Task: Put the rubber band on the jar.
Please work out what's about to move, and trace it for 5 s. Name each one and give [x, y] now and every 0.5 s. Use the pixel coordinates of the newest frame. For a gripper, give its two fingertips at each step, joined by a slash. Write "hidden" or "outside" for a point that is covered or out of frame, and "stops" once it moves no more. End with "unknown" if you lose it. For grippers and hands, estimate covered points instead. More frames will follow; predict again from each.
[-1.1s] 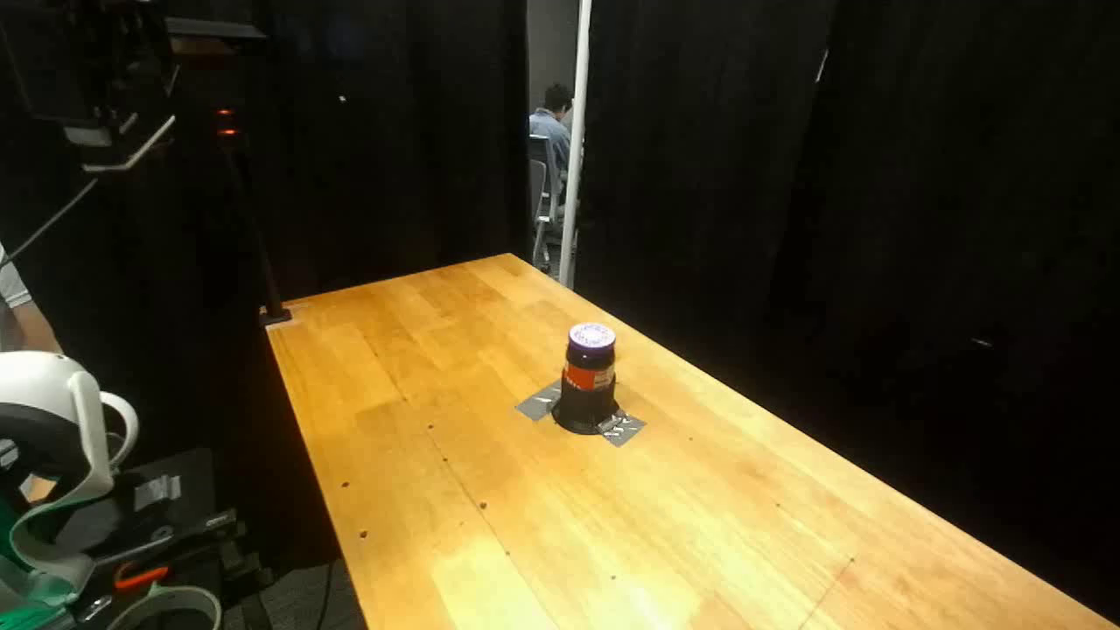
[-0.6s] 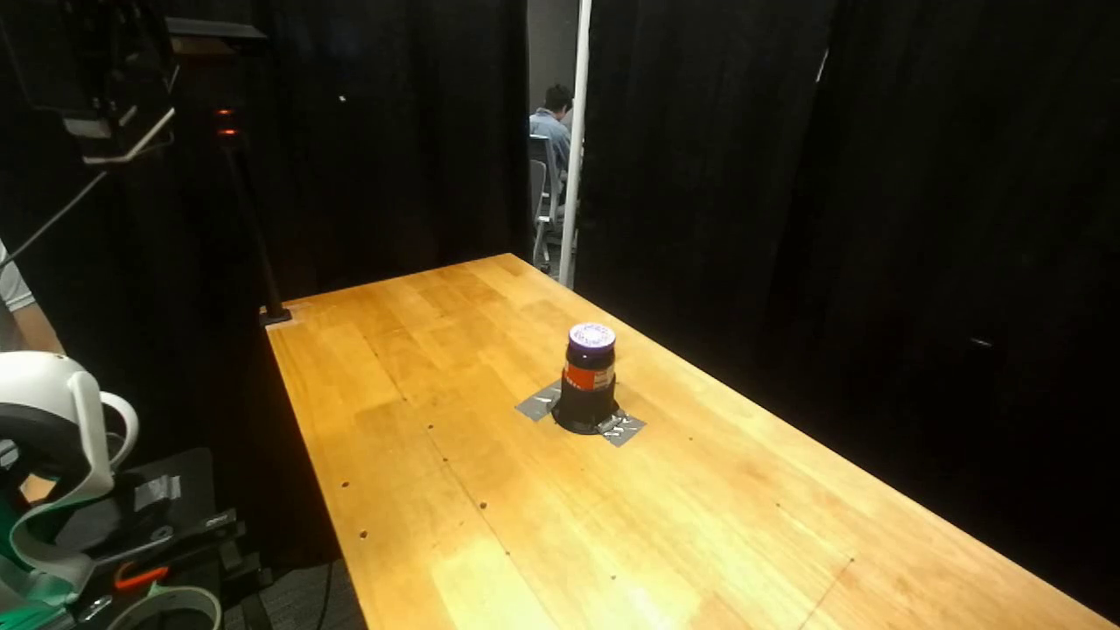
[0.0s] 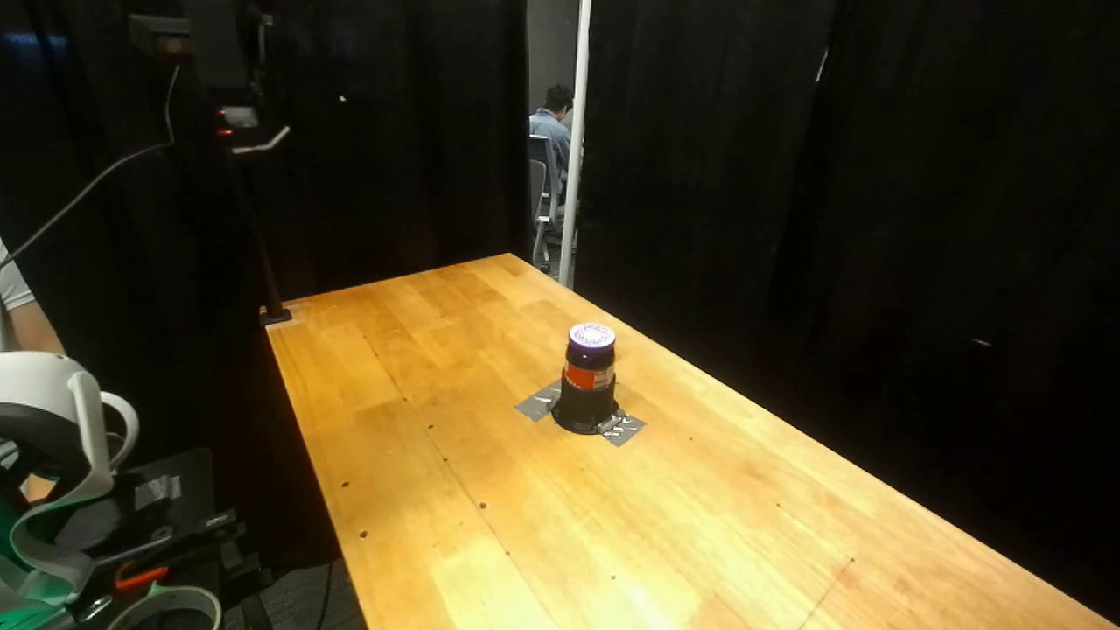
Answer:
thin beige rubber band: [259, 140] [444, 202] [535, 264] [582, 301] [599, 324] [601, 337] [597, 345] [570, 342] stops
gripper: [261, 158]/[281, 144] [456, 211]/[442, 205] [548, 281]/[528, 258] [592, 316]/[571, 291] [614, 343]/[592, 316] [621, 357]/[600, 329] [602, 369]/[584, 340] [550, 354]/[532, 324] [536, 360]/[524, 337] [522, 348]/[520, 343] [537, 359]/[537, 358]

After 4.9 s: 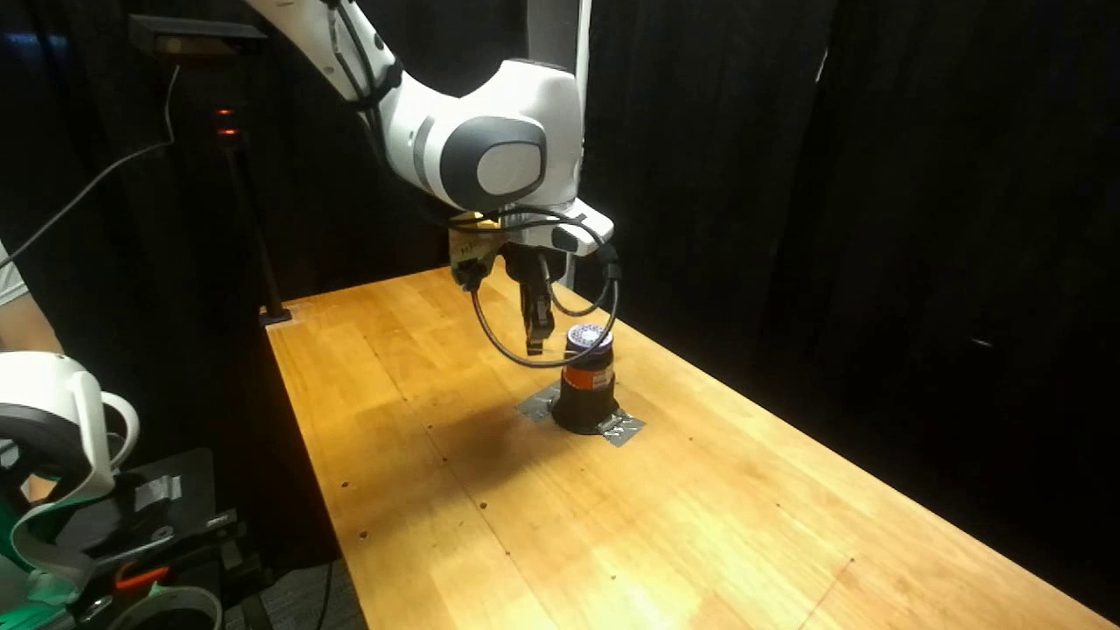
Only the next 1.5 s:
gripper: [533, 350]/[533, 350] [550, 367]/[550, 366] [572, 346]/[572, 346] [572, 335]/[572, 334]

